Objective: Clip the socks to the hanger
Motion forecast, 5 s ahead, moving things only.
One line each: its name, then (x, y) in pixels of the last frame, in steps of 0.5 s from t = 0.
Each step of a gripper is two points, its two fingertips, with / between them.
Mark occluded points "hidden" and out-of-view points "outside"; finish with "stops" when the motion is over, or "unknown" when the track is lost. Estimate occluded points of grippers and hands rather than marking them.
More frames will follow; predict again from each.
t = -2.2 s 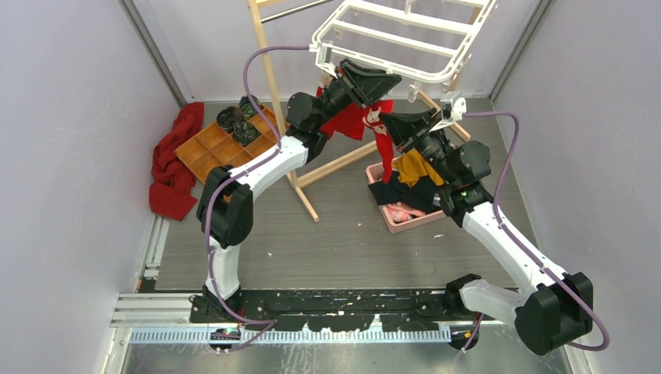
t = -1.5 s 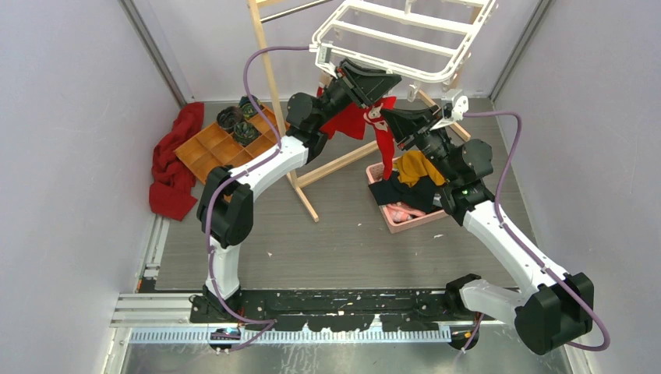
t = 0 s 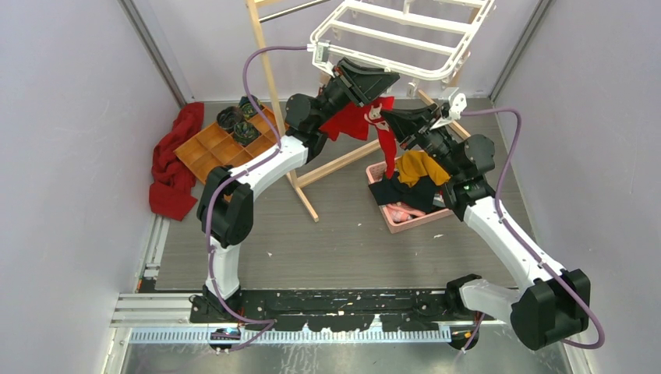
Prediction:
white clip hanger: (405, 22) (404, 22) (404, 22) (404, 22) (404, 22) (404, 22) (404, 21) (404, 21) (404, 26) (401, 36) (391, 44)
red Christmas sock: (385, 132) (386, 134) (387, 133) (389, 128) (387, 130) (388, 127) (389, 122) (390, 120) (388, 128) (373, 138) (349, 139)
red sock with beige cuff: (332, 115) (330, 114) (329, 114) (329, 114) (329, 114) (329, 113) (330, 113) (329, 113) (328, 115) (321, 122) (303, 124)
plain red sock: (355, 118) (355, 117) (354, 117) (354, 118) (353, 118) (353, 117) (354, 117) (354, 116) (356, 117) (350, 123) (329, 128)
robot's left gripper: (396, 70)/(397, 72) (395, 70)/(396, 72) (394, 69)/(394, 71) (393, 70)/(394, 71) (393, 70)/(394, 71) (393, 70)/(393, 71) (393, 70)/(393, 72) (392, 69)/(392, 71) (390, 73)/(391, 78) (373, 95)/(383, 98) (357, 106)/(376, 110)
robot's right gripper: (383, 110)/(383, 109) (383, 105)/(383, 104) (381, 115)/(382, 115) (383, 107)/(383, 107) (381, 109)/(381, 109) (383, 103)/(384, 102) (388, 95)/(388, 95) (388, 92)/(388, 92) (388, 93)/(388, 93) (385, 117)/(396, 105) (385, 149)/(401, 128)

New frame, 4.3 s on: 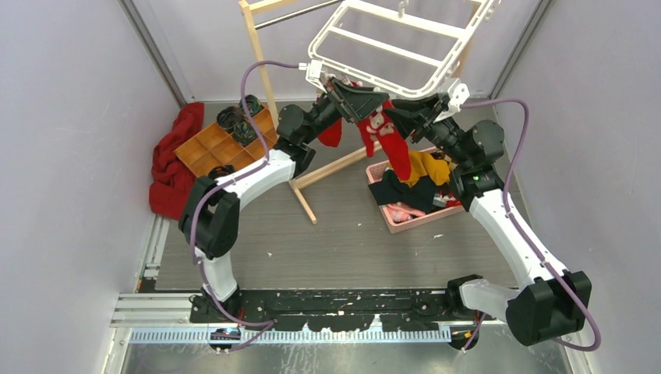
white clip hanger: (405, 33) (393, 43) (387, 46) (397, 45) (399, 43) (389, 47) (389, 48) (390, 49) (392, 48) (386, 51) (383, 50)
red Christmas sock: (385, 138) (348, 136) (352, 146) (356, 133) (350, 132) (346, 147) (356, 139) (344, 150) (353, 138) (347, 145) (358, 148)
red sock with beige cuff: (329, 120) (304, 127) (301, 119) (303, 121) (306, 114) (304, 127) (301, 128) (298, 125) (312, 116) (303, 126) (311, 130)
plain red sock: (358, 119) (333, 131) (322, 121) (324, 123) (323, 122) (322, 127) (320, 130) (317, 132) (334, 123) (324, 133) (332, 138)
robot's left gripper: (380, 89)/(386, 92) (364, 100)/(378, 104) (349, 107)/(373, 113) (357, 99)/(380, 105) (353, 100)/(378, 105) (345, 103)/(371, 107) (340, 109)/(369, 118) (345, 111)/(371, 132) (343, 117)/(360, 133) (314, 117)/(336, 130) (295, 142)/(317, 152)
robot's right gripper: (386, 108)/(393, 100) (384, 140)/(400, 120) (385, 155)/(403, 133) (393, 117)/(411, 106) (405, 94)/(422, 88) (408, 91)/(424, 86) (407, 92)/(424, 87) (407, 95)/(426, 89) (405, 102)/(426, 93) (406, 132)/(428, 116) (415, 154)/(439, 143)

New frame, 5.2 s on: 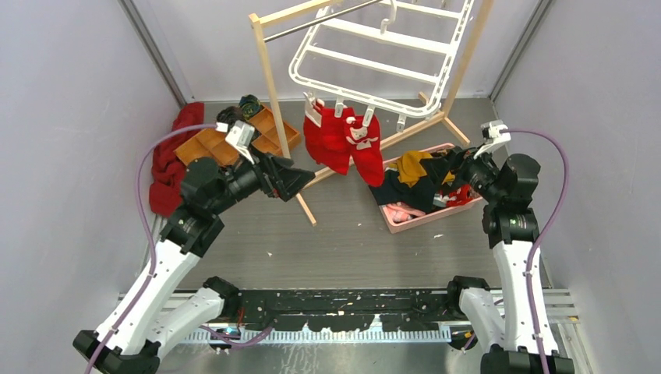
red Christmas sock: (365, 149) (380, 148) (377, 147) (379, 146) (375, 145) (369, 145) (360, 144) (351, 143) (354, 145) stops
red Santa sock with white cuff: (450, 198) (450, 198) (450, 198) (450, 198) (457, 190) (465, 179) (463, 168) (435, 164) (426, 167) (419, 162) (420, 174)
red sock with beige cuff: (315, 132) (323, 141) (318, 140) (322, 141) (321, 137) (318, 131) (310, 126) (301, 124) (310, 124) (303, 127) (305, 129)
plain red sock: (337, 139) (349, 139) (348, 139) (351, 140) (348, 139) (342, 136) (333, 133) (325, 131) (332, 133) stops
robot's left gripper: (293, 161)/(314, 171) (294, 173)/(313, 177) (292, 174)/(312, 179) (296, 173)/(315, 178) (302, 170)/(320, 174) (303, 167)/(320, 172) (307, 163)/(320, 177) (335, 186)/(346, 213) (363, 197)/(377, 227) (338, 189)/(358, 218) (321, 192)/(343, 218)
robot's right gripper: (423, 160)/(447, 154) (437, 178)/(457, 179) (463, 199)/(473, 199) (453, 196)/(464, 195) (462, 191)/(462, 191) (480, 162)/(481, 162) (481, 132)/(482, 132) (445, 136)/(445, 135) (436, 141)/(436, 140) (435, 130)/(436, 130) (442, 172)/(443, 172)

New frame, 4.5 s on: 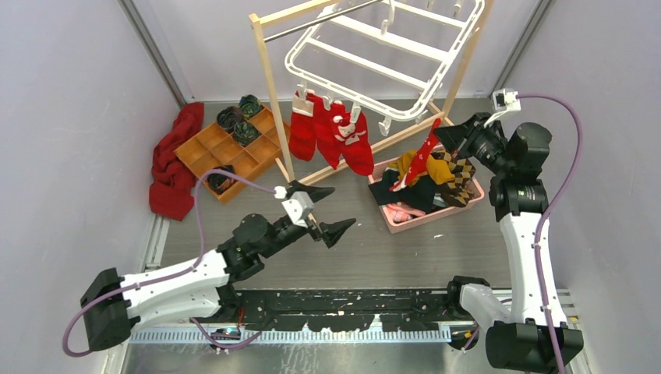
red Christmas sock: (354, 143) (359, 144) (365, 146) (371, 147) (371, 146) (372, 146) (368, 146) (366, 145) stops
red Santa sock with white cuff: (418, 161) (420, 175) (423, 183) (428, 186) (429, 192) (423, 195) (423, 195) (425, 196) (426, 193) (426, 191) (418, 211)
red sock with beige cuff: (303, 127) (305, 130) (310, 133) (314, 136) (313, 136) (316, 136) (313, 135) (312, 134) stops
plain red sock: (327, 133) (331, 135) (337, 137) (342, 138) (341, 139) (343, 139) (340, 138) (338, 137) stops
robot's left gripper: (336, 189)/(355, 217) (321, 193)/(343, 218) (312, 196)/(336, 219) (306, 201)/(331, 219) (302, 205)/(327, 216) (302, 204)/(327, 214) (303, 203)/(327, 213) (304, 201)/(328, 211) (308, 200)/(332, 211) (327, 195)/(345, 214) (349, 190)/(361, 218)
robot's right gripper: (435, 130)/(436, 130) (442, 174)/(443, 174) (444, 165)/(446, 164) (459, 171)/(467, 170) (438, 178)/(458, 162) (427, 222)/(428, 189) (420, 224)/(411, 196) (411, 212)/(410, 201) (417, 200)/(417, 198) (417, 187)/(418, 186) (406, 197)/(407, 195)

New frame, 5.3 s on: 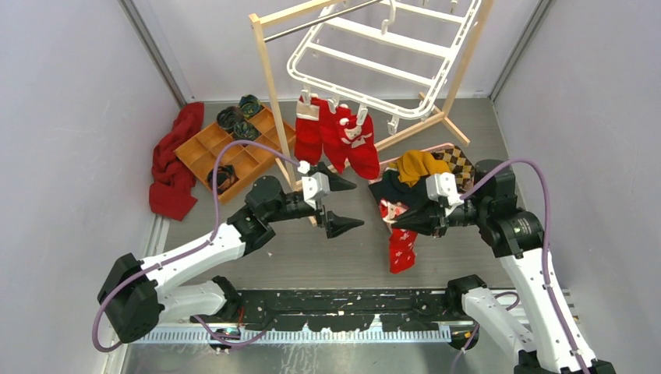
red Santa sock with white cuff: (399, 237) (384, 237) (380, 232) (375, 224) (372, 241) (375, 230) (379, 211) (386, 201) (388, 203) (393, 203) (392, 199)
robot's left gripper: (357, 187)/(364, 221) (376, 207)/(374, 230) (373, 224)/(373, 225) (365, 214)/(365, 215) (363, 228)/(363, 230) (365, 223)/(366, 227) (349, 184)/(362, 216) (366, 158)/(376, 178) (375, 161)/(379, 184) (384, 175)/(384, 176) (380, 170)/(380, 191)
robot's right gripper: (391, 223)/(391, 220) (376, 227)/(375, 225) (379, 220)/(378, 217) (382, 226)/(384, 194) (371, 224)/(368, 207) (368, 212)/(368, 212) (391, 182)/(391, 182) (398, 177)/(398, 177) stops

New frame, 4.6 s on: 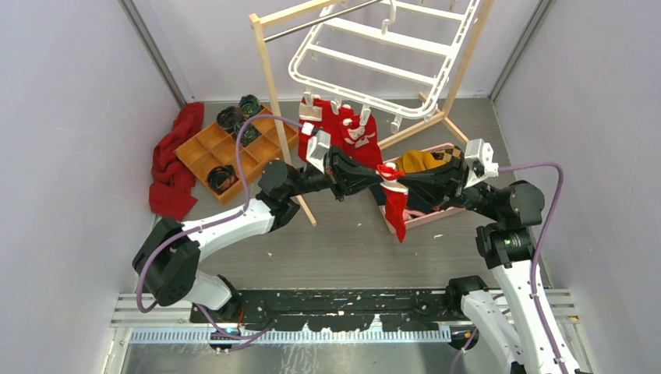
red Santa sock with white cuff: (395, 201) (391, 198) (390, 197) (389, 197) (382, 197) (377, 195) (378, 192) (378, 192) (378, 192) (377, 187) (375, 177)
robot's left gripper: (384, 176)/(384, 177) (382, 172)/(381, 193) (386, 170)/(386, 185) (387, 176)/(387, 177) (383, 179)/(383, 180) (381, 179)/(382, 180) (382, 176)/(382, 177) (383, 175)/(383, 177) (383, 175)/(383, 176) (383, 174)/(383, 175) (379, 152)/(380, 153)
robot's right gripper: (399, 174)/(399, 174) (399, 174)/(399, 174) (400, 173)/(400, 172) (400, 171)/(402, 167) (398, 157)/(413, 137) (396, 134)/(412, 116) (391, 129)/(406, 110) (386, 127)/(400, 109) (386, 122)/(397, 108) (389, 116)/(394, 111) (390, 118)/(393, 113)

